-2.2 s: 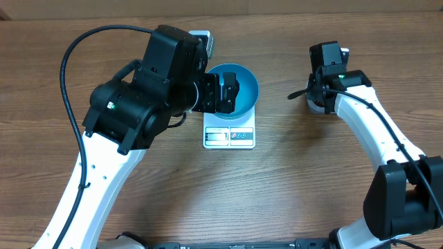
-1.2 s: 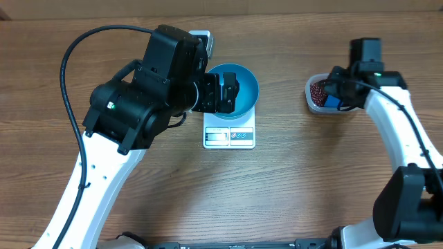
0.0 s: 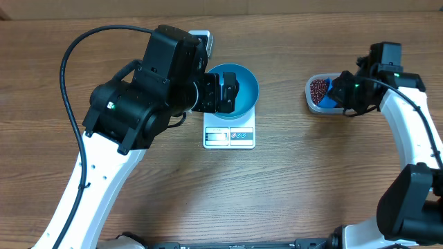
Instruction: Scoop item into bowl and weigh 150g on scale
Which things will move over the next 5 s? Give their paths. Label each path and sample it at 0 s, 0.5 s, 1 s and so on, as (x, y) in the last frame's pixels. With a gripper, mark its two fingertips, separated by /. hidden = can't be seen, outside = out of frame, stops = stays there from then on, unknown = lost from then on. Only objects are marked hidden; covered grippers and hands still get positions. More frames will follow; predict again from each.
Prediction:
blue measuring scoop: (333, 95) (334, 95) (334, 95) (337, 94) (338, 94) (340, 89) (343, 83) (344, 76) stops
robot's left gripper: (196, 84)/(237, 87) (196, 84)/(237, 87) (196, 84)/(237, 87) (196, 84)/(237, 87) (196, 84)/(237, 87) (196, 84)/(237, 87) (196, 84)/(237, 87) (196, 84)/(237, 87) (196, 84)/(237, 87) (196, 84)/(237, 87) (209, 92)/(219, 94)
robot's right gripper: (330, 95)/(330, 95) (333, 98)/(333, 98) (334, 100)/(334, 100) (341, 100)/(341, 100) (343, 99)/(343, 99) (345, 94)/(345, 94) (355, 93)/(355, 93) (355, 86)/(355, 86) stops

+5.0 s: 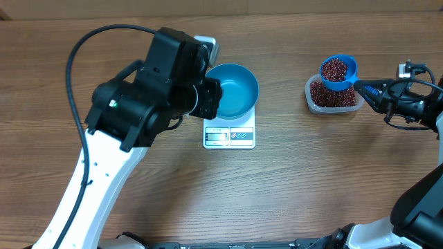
robot's left gripper: (209, 92)/(219, 94) (222, 104)/(222, 104) (236, 116)/(236, 116) (228, 118)/(229, 118) (230, 142)/(230, 142) (234, 141)/(234, 141) (235, 141)/(235, 141) (237, 141)/(237, 141) (237, 142)/(237, 142) (235, 138)/(235, 138) (234, 137)/(235, 137)

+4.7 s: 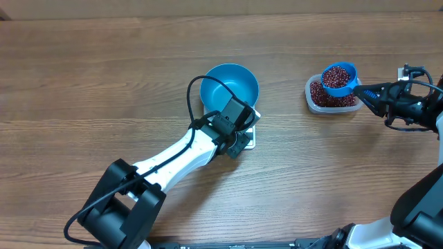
robot's left gripper: (235, 137)/(235, 137) (235, 137)/(235, 137) (235, 138)/(235, 138) (236, 135)/(236, 135) (235, 134)/(235, 134) (235, 133)/(235, 133) (235, 133)/(235, 133) (234, 134)/(234, 134) (234, 135)/(234, 135) (233, 138)/(233, 138) (225, 122)/(242, 138)

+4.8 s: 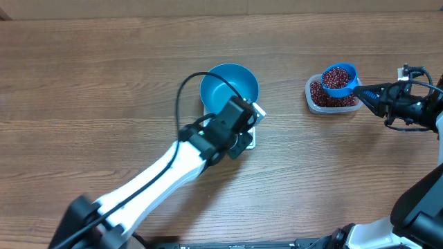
robot's left gripper: (237, 130)/(238, 131) (213, 123)/(240, 150) (206, 128)/(233, 155) (191, 123)/(218, 152) (195, 123)/(220, 153) (192, 137)/(216, 166) (193, 136)/(217, 164) (192, 133)/(216, 160) (198, 132)/(221, 157) (199, 138)/(221, 164) (195, 136)/(218, 162)

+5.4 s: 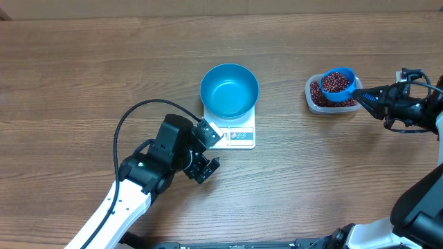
blue measuring scoop: (343, 86) (343, 86) (343, 86) (342, 86) (332, 81) (315, 72) (309, 68) (309, 68) (300, 67) (283, 69) (260, 75)
robot's right gripper: (353, 95)/(353, 95) (353, 95)/(353, 95) (353, 95)/(353, 95) (353, 95)/(353, 95) (349, 88)/(349, 88) (325, 77)/(325, 77) (322, 77)/(322, 77) (322, 77)/(322, 77) (321, 77)/(321, 77) (296, 75)/(296, 75) (269, 81)/(269, 81)

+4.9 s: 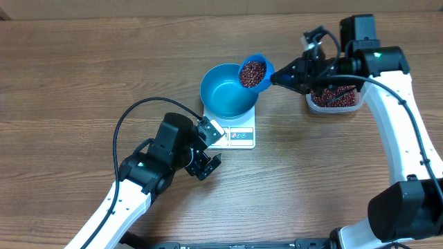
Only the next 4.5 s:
blue measuring scoop: (261, 73) (257, 80) (253, 81) (250, 82) (246, 84) (245, 84) (244, 84) (243, 84) hidden hidden
robot's right gripper: (273, 80)/(273, 80) (264, 85)/(264, 85) (251, 86)/(251, 86) (247, 89)/(247, 89) (249, 89)/(249, 89) (247, 90)/(247, 90) (247, 90)/(247, 90) (245, 91)/(245, 91) (243, 92)/(243, 92) (240, 94)/(240, 94)

